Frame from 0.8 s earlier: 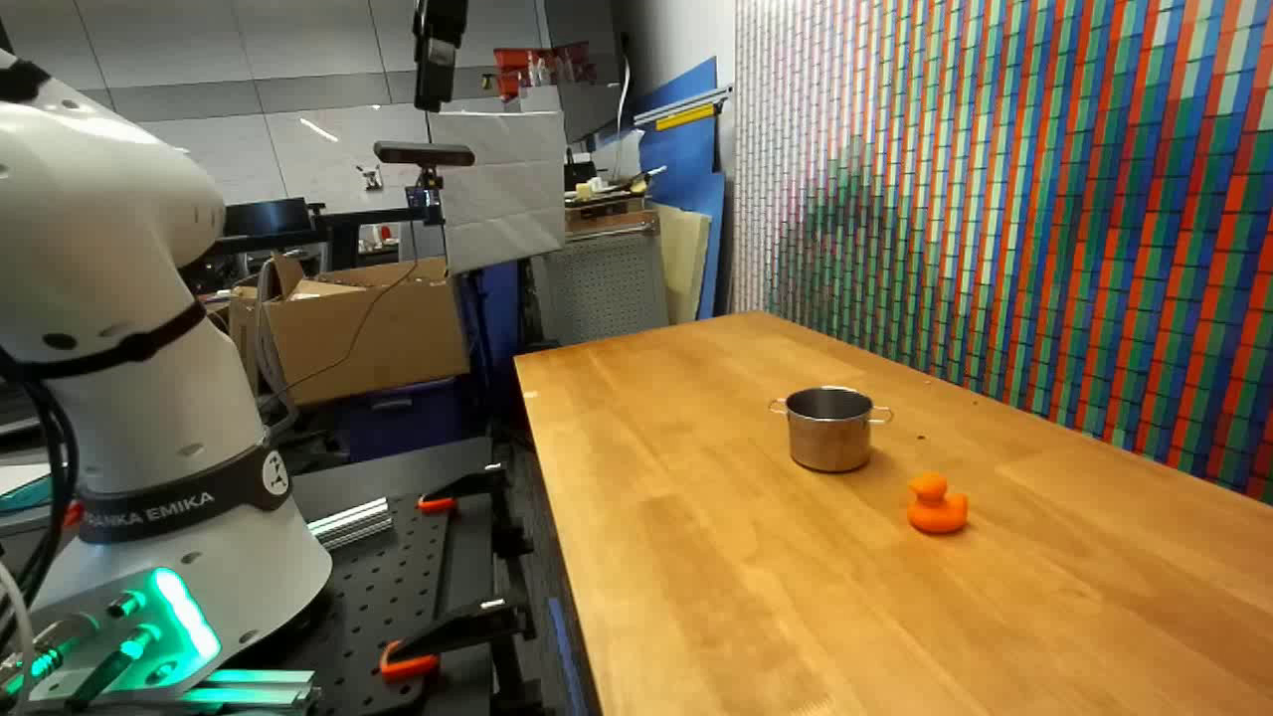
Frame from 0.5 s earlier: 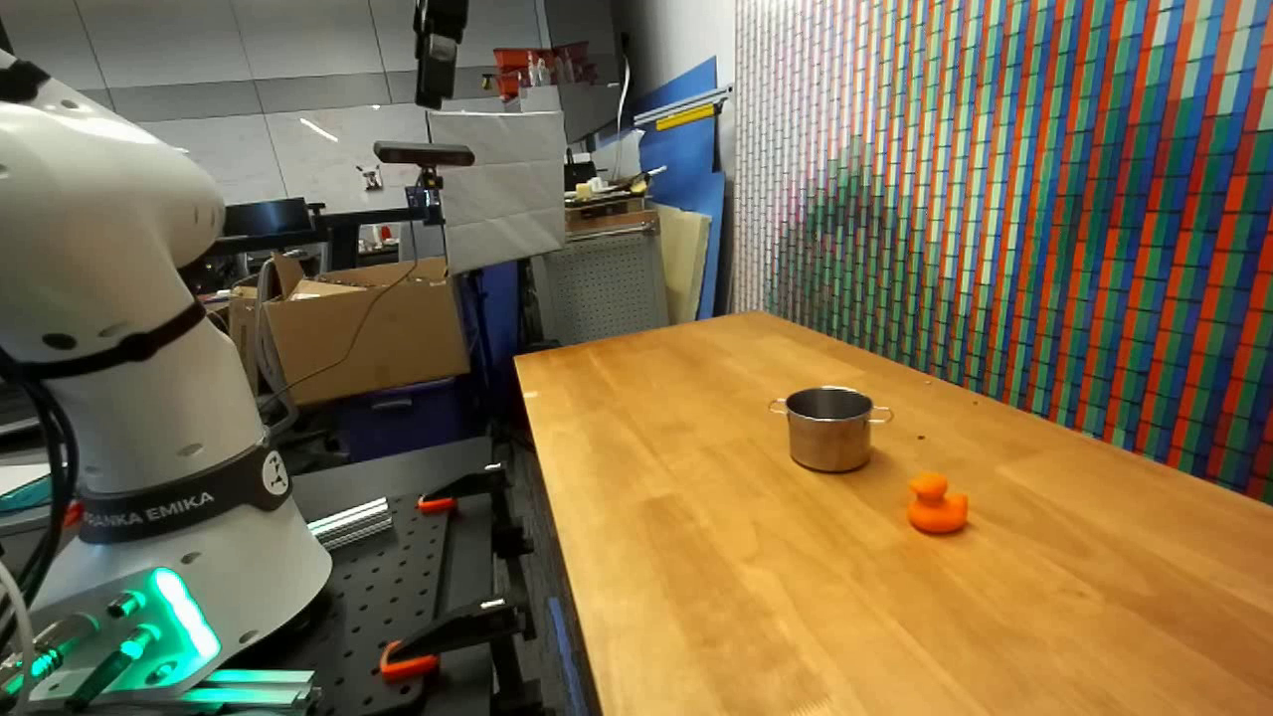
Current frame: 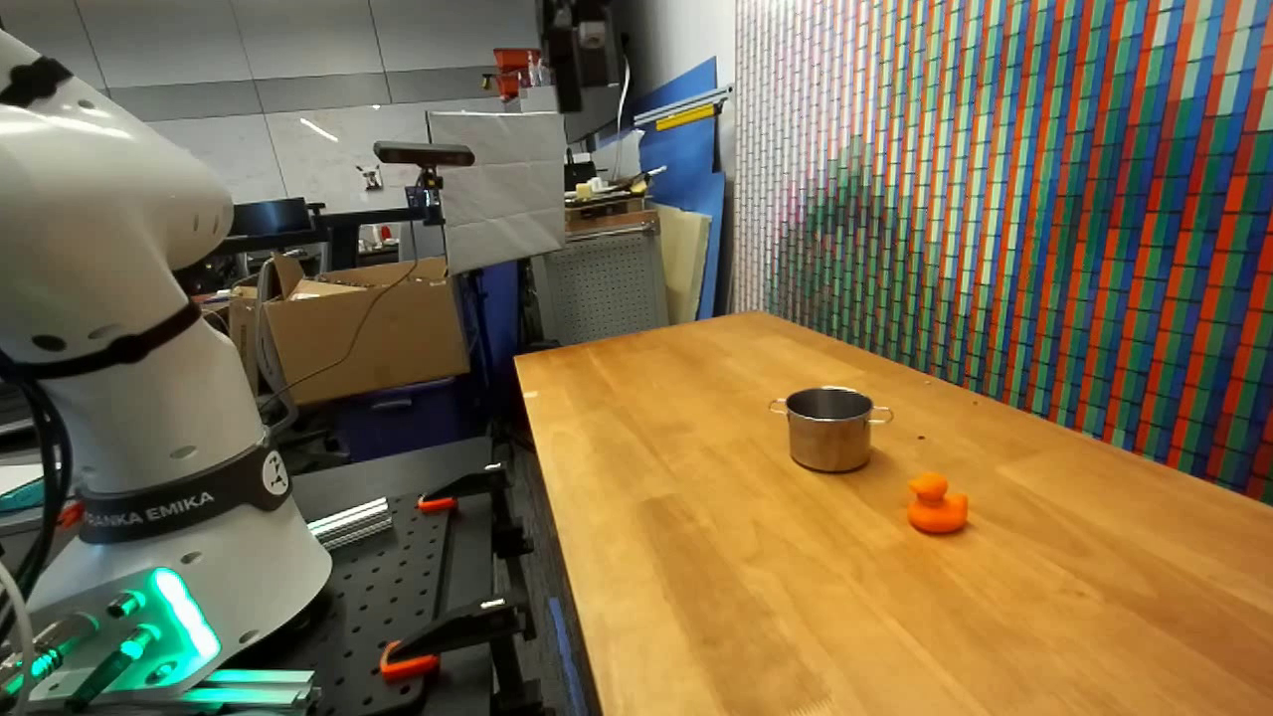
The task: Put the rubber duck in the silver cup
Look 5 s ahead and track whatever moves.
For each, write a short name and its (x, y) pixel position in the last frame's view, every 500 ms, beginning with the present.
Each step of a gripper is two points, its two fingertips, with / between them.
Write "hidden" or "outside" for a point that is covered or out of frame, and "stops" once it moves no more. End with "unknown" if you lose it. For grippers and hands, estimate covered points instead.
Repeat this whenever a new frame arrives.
orange rubber duck: (937, 505) (937, 505) (937, 505) (937, 505) (937, 505) (937, 505) (938, 506) (944, 497) (929, 428) (879, 342) (825, 321)
gripper: (596, 84)/(573, 110) (827, 162)/(783, 194) (898, 320)/(865, 323) (919, 416)/(896, 403) (922, 462)/(910, 432) (923, 509)/(912, 471) (939, 561)/(926, 521) (956, 538)/(946, 516) (949, 465)/(935, 448) (893, 362)/(880, 351) (834, 344)/(823, 333)

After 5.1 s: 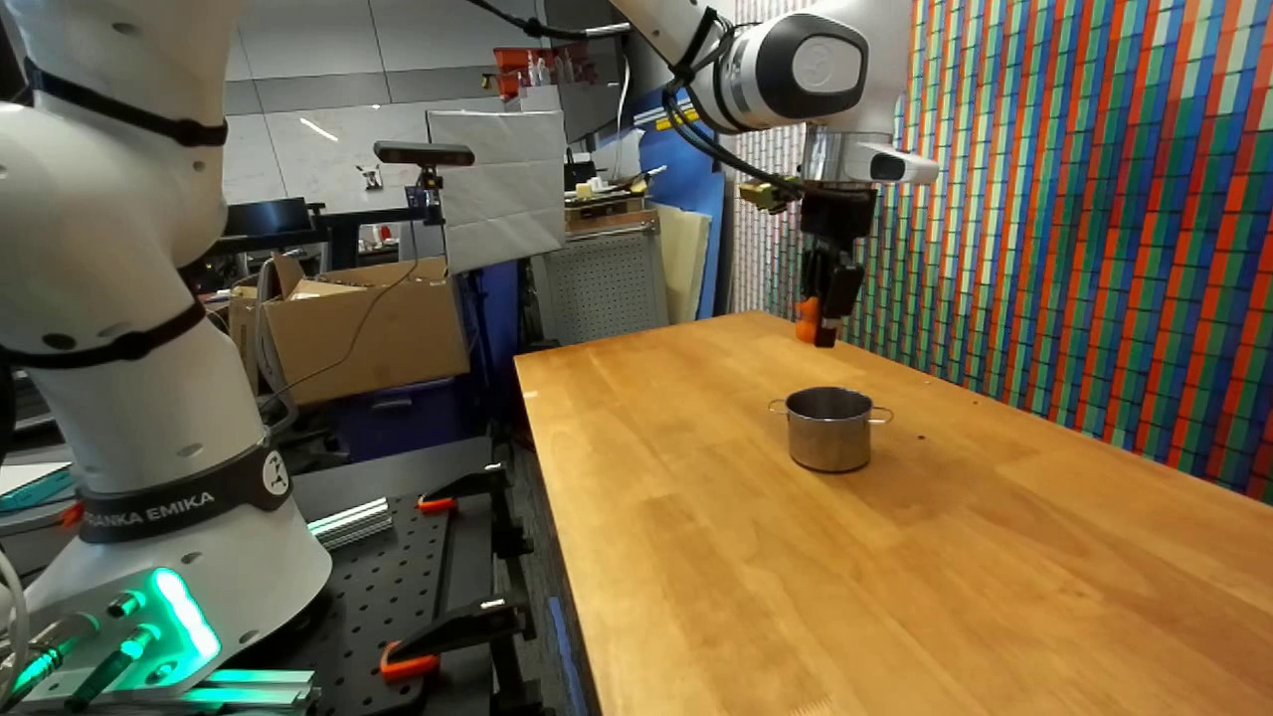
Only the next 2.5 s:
orange rubber duck: (814, 320) (814, 335) (821, 418) (821, 432) stops
gripper: (825, 347)/(814, 336) (822, 359)/(811, 349) (842, 368)/(822, 349) (897, 317)/(865, 303) (922, 208)/(875, 211) unknown

